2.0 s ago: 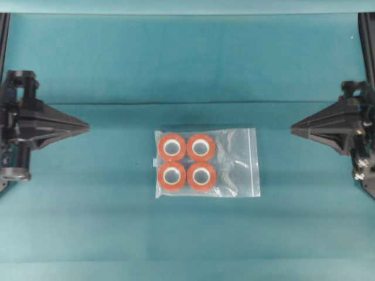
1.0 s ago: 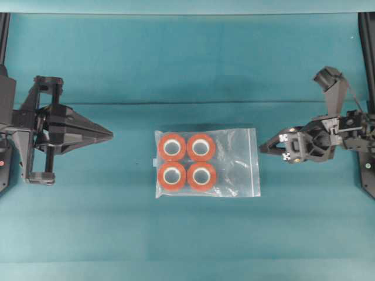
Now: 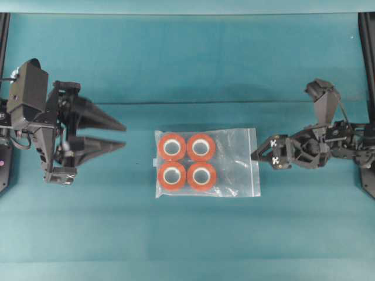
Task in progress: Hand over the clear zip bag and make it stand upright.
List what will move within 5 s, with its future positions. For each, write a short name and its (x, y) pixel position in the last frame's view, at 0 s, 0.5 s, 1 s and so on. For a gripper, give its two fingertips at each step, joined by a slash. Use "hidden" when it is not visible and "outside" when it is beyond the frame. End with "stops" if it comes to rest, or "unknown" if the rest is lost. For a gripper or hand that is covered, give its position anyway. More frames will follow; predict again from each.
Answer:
clear zip bag with four orange tape rolls: (207, 163) (207, 163) (207, 163) (207, 162) (203, 159) (199, 156) (195, 153) (194, 149) (188, 152) (199, 138) (199, 141)
left gripper: (126, 128)/(125, 144) (128, 120)/(128, 153) (131, 122)/(131, 155) (130, 122)/(131, 155) (129, 122)/(130, 155) (129, 122)/(129, 155) (127, 122)/(127, 155) (122, 121)/(122, 154) (120, 120)/(120, 153) stops
right gripper: (251, 155)/(253, 157) (247, 157)/(250, 159) (231, 162)/(235, 163) (226, 162)/(228, 163) (221, 156)/(224, 158) (217, 150)/(219, 152) (212, 143)/(213, 145) (203, 135)/(205, 137) (197, 133)/(199, 136) (203, 130)/(204, 133) (206, 129)/(206, 132)

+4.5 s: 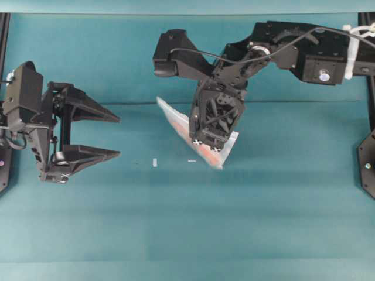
clear zip bag with four orange tape rolls: (199, 138) (199, 141) (197, 142) (195, 143) (196, 146) (196, 148) (196, 146) (196, 147) stops
left gripper: (120, 120)/(120, 153) (120, 120)/(120, 153) (120, 119)/(120, 152) (120, 118)/(120, 152) (120, 118)/(120, 151) (120, 117)/(120, 150) (124, 118)/(125, 151) (140, 123)/(141, 156) (156, 129)/(158, 161) (173, 133)/(175, 165) (186, 134)/(188, 164)
right gripper: (203, 130)/(204, 133) (206, 129)/(206, 132) (205, 130)/(205, 134) (204, 132)/(203, 135) (203, 135)/(202, 138) (203, 134)/(202, 137) (203, 132)/(203, 136) (202, 134)/(202, 138) (201, 137)/(201, 140) stops

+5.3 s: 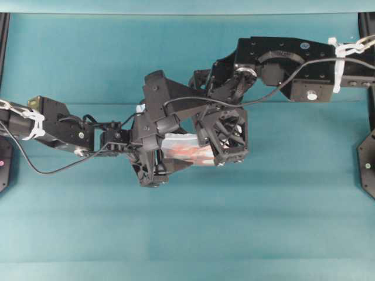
left gripper: (191, 135)/(193, 163) (192, 142)/(194, 160) (193, 147)/(194, 157) stops
right gripper: (202, 139)/(202, 143) (201, 139)/(201, 143) (200, 136)/(200, 143) (205, 127)/(205, 144) (210, 117)/(210, 145) (227, 110)/(225, 141) (246, 106)/(243, 137) (255, 105)/(252, 136) stops

